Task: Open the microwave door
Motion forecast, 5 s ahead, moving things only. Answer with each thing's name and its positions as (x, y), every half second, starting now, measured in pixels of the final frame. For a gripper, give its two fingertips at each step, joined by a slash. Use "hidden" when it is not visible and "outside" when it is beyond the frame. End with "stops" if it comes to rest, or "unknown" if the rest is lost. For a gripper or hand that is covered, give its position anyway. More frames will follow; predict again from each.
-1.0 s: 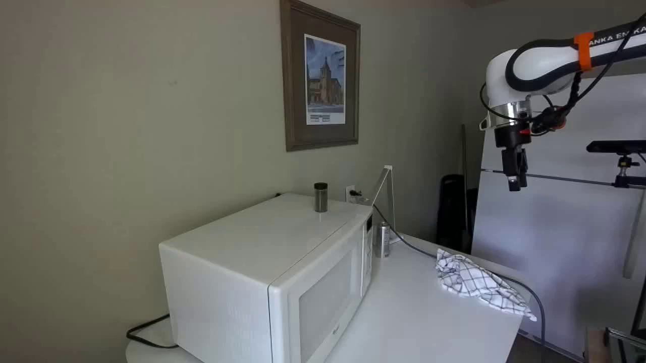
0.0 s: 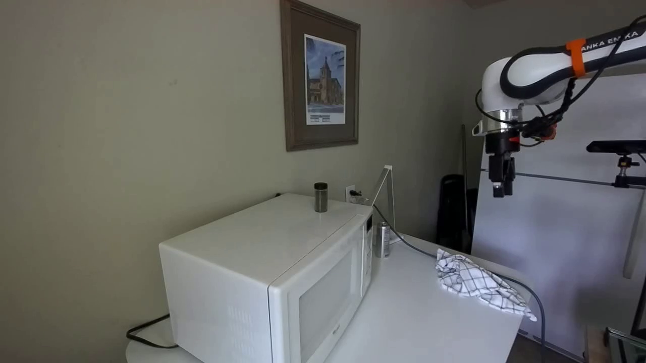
gripper: (508, 195)/(500, 198) (470, 227)/(457, 225) (454, 260)/(438, 248) (450, 267)/(444, 247) (443, 282)/(435, 262) (440, 280)/(433, 259) (415, 285)/(412, 273) (392, 282)/(392, 282) (377, 282)/(376, 282) (371, 284)/(371, 284) (370, 284)/(370, 284)

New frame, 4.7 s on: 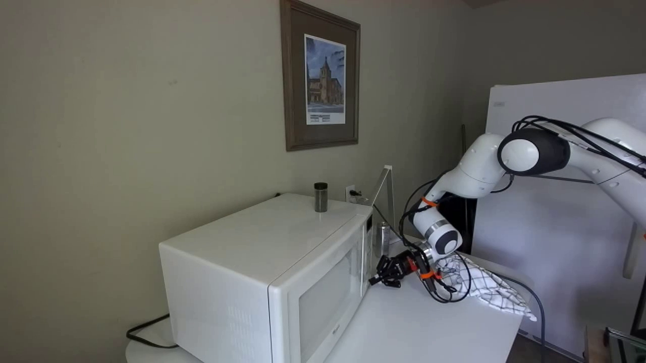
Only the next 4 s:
white microwave door: (325, 294) (337, 300) (349, 306) (364, 315) (390, 338) (365, 349) (340, 351) stops
gripper: (371, 285)/(371, 284) (370, 284)/(370, 284) (368, 282)/(368, 282) (370, 283)/(370, 282) (398, 286)/(397, 286) (421, 271)/(417, 268) (428, 233)/(416, 226) (422, 216)/(405, 210) (418, 218)/(401, 212)

